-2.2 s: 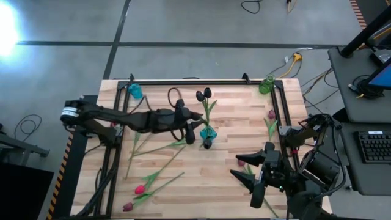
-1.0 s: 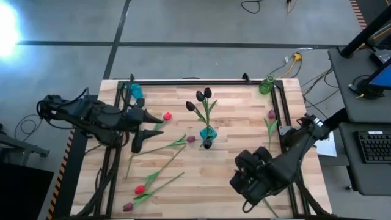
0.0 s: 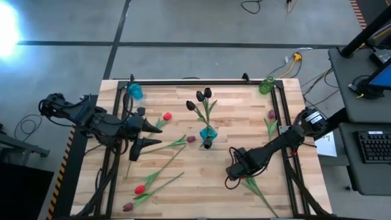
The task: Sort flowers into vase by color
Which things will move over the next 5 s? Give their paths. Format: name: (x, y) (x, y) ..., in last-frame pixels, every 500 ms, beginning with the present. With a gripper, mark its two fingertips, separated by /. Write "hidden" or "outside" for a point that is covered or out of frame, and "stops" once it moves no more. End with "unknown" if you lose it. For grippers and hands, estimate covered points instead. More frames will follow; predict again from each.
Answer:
purple tulip: (252, 180) (251, 177) (250, 173) (250, 150) (249, 99) (248, 48) (255, 39) (274, 38) (274, 47) (271, 55) (269, 61)
robot's left gripper: (162, 133)/(162, 141) (162, 133)/(161, 141) (161, 133)/(160, 142) (149, 118)/(149, 126) (145, 116)/(145, 124) (151, 121)/(150, 129) (162, 88)/(163, 92) (159, 67)/(161, 69) (158, 63)/(160, 65) (157, 66)/(158, 69) (155, 68)/(157, 70)
robot's right gripper: (240, 172)/(245, 170) (243, 170)/(245, 169) (242, 168)/(242, 168) (237, 130)/(237, 130) (243, 69)/(243, 69) (250, 34)/(250, 34) (261, 21)/(261, 21) (277, 23)/(277, 23) (273, 33)/(273, 33) (269, 38)/(269, 38) (268, 46)/(269, 46)

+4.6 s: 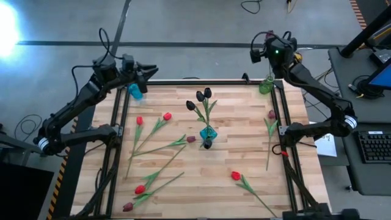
purple tulip: (270, 56) (269, 62) stops
purple tulip: (270, 137) (270, 137) (270, 137) (270, 137) (270, 137) (270, 137) (270, 137) (270, 137) (271, 136) (268, 100) (282, 74)
robot's left gripper: (156, 67)/(158, 69) (155, 67)/(156, 69) (154, 67)/(155, 69) (149, 67)/(150, 69) (147, 67)/(149, 69) (148, 73)/(149, 76) (160, 97)/(160, 100) (168, 108)/(168, 110) (170, 108)/(170, 110) (169, 107)/(169, 110) (167, 104)/(168, 107)
robot's right gripper: (268, 40)/(269, 40) (268, 46)/(268, 46) (266, 54)/(267, 54) (264, 56)/(270, 53) (263, 62)/(271, 58) (266, 88)/(274, 86) (263, 115)/(270, 113) (270, 121)/(273, 121) (269, 119)/(270, 119) (257, 92)/(257, 92) (286, 55)/(286, 55)

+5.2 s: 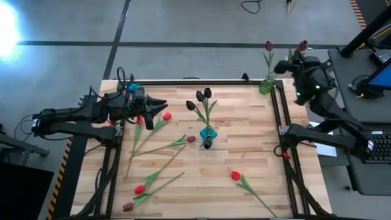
purple tulip: (292, 68) (284, 67) (278, 67) (275, 69) (273, 70) (273, 72) (274, 74) (274, 76) stops
robot's left gripper: (167, 102)/(168, 105) (165, 98)/(166, 101) (165, 97)/(166, 100) (164, 96)/(165, 99) (163, 96)/(165, 99) (160, 102)/(161, 105) (159, 103)/(160, 106) (151, 107)/(152, 110) (143, 111)/(144, 114) (150, 127)/(152, 130) (173, 137)/(174, 144)
robot's right gripper: (288, 50)/(289, 50) (289, 45)/(289, 45) (282, 54)/(282, 54) (279, 57)/(279, 57) (274, 56)/(281, 56) (274, 60)/(282, 60) (274, 64)/(283, 64) (272, 75)/(280, 75) (269, 80)/(277, 81) (253, 86)/(259, 85) (246, 95)/(252, 93)

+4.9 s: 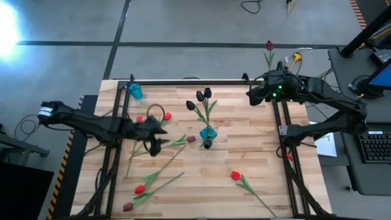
purple tulip: (167, 146) (167, 146) (167, 146) (163, 146) (162, 164) (181, 172) (201, 180) (209, 182) (209, 182) (209, 182) (220, 173)
robot's left gripper: (168, 134)/(169, 141) (174, 140)/(175, 146) (176, 141)/(177, 145) (174, 143)/(174, 143) (173, 165)/(173, 165) (199, 178)/(199, 178) (209, 170)/(209, 170) (211, 169)/(216, 169) (176, 160)/(184, 166) (152, 151)/(158, 158) (142, 151)/(147, 158)
robot's right gripper: (246, 93)/(252, 92) (249, 96)/(254, 94) (250, 94)/(256, 92) (250, 94)/(256, 91) (248, 97)/(253, 94) (254, 136)/(256, 129) (253, 164)/(257, 158) (244, 174)/(248, 168) (226, 180)/(232, 178) (212, 170)/(218, 171) (208, 169)/(214, 170)

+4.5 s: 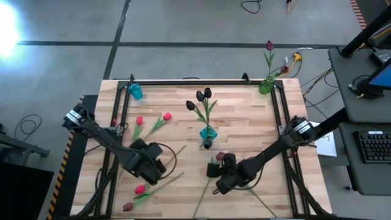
purple tulip: (209, 182) (220, 173) (231, 165) (242, 151) (254, 116) (259, 90) (255, 71) (265, 49) (271, 50) (271, 56) (269, 61)
robot's left gripper: (152, 151)/(158, 158) (142, 151)/(147, 158) (144, 159)/(145, 163) (153, 179)/(152, 183) (166, 168)/(166, 171) (179, 144)/(180, 147) (190, 139)/(190, 142) (179, 128)/(179, 131) (174, 123)/(174, 126) (163, 122)/(163, 125) (158, 119)/(159, 122)
robot's right gripper: (212, 170)/(218, 171) (208, 169)/(214, 170) (219, 166)/(219, 166) (242, 137)/(242, 137) (254, 109)/(254, 109) (266, 83)/(266, 83) (249, 66)/(250, 66) (272, 36)/(272, 36) (273, 40)/(273, 40) (271, 47)/(271, 47) (269, 51)/(270, 51)

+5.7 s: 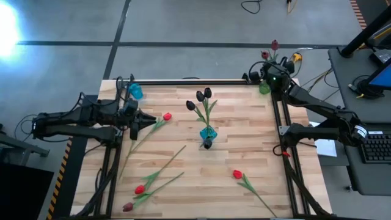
robot's left gripper: (156, 119)/(156, 121) (146, 117)/(146, 120) (143, 114)/(144, 116) (143, 110)/(143, 113) (140, 112)/(141, 115) (137, 115)/(139, 117) (140, 133)/(142, 136) (146, 175)/(147, 177) (144, 197)/(145, 200) (148, 189)/(151, 194) (151, 192)/(153, 196)
robot's right gripper: (266, 61)/(269, 60) (263, 64)/(270, 62) (266, 62)/(268, 62) (267, 63)/(267, 63) (265, 64)/(271, 63) (263, 79)/(275, 76) (260, 88)/(270, 84) (255, 115)/(261, 108) (259, 122)/(266, 118) (255, 129)/(263, 125) (254, 134)/(261, 129)

